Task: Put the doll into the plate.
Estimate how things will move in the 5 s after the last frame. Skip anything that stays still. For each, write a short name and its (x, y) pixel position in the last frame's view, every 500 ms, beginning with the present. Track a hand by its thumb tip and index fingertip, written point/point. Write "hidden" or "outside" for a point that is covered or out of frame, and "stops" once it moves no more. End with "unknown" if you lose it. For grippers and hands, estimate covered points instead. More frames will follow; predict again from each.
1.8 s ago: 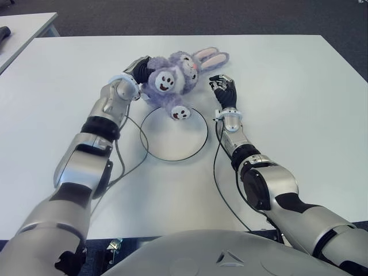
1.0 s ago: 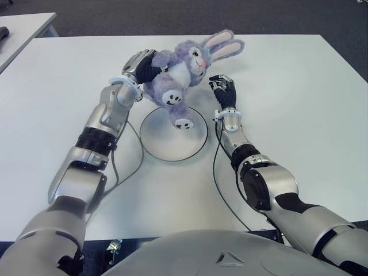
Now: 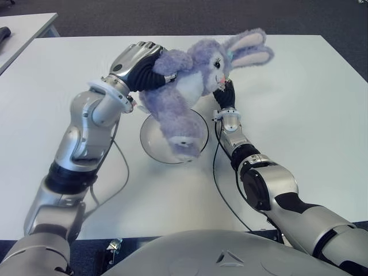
purple plush bunny doll: (188, 85) (178, 93) (175, 103) (177, 115) (180, 117) (183, 118) stops
white plate with dark rim: (174, 136) (175, 135) (175, 135) (175, 135) (178, 135) (181, 135) stops
left robot hand: (176, 76)/(168, 54) (168, 79)/(162, 56) (163, 91)/(158, 68) (159, 110)/(154, 90) (164, 111)/(158, 93) (169, 112)/(161, 95) (173, 112)/(164, 97) (173, 114)/(162, 98) stops

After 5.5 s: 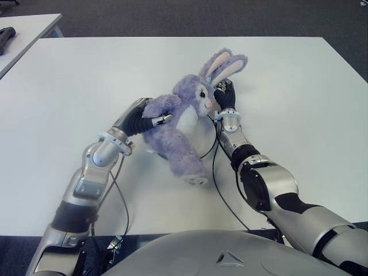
left robot hand: (173, 116)/(159, 99) (168, 116)/(156, 94) (166, 118)/(154, 94) (164, 120)/(152, 94) (160, 122)/(151, 98) (150, 125)/(145, 102) (131, 124)/(130, 99) (119, 129)/(117, 104) (113, 125)/(110, 98) (118, 108)/(111, 88) (128, 92)/(117, 82)

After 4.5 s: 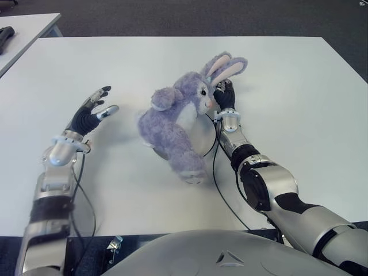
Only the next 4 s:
left robot hand: (118, 108)/(111, 88) (128, 92)/(117, 82) (129, 83)/(119, 75) (129, 77)/(120, 71) (124, 74)/(114, 68) (122, 73)/(110, 64) (123, 73)/(110, 65) (122, 74)/(111, 67) (125, 75)/(112, 68)

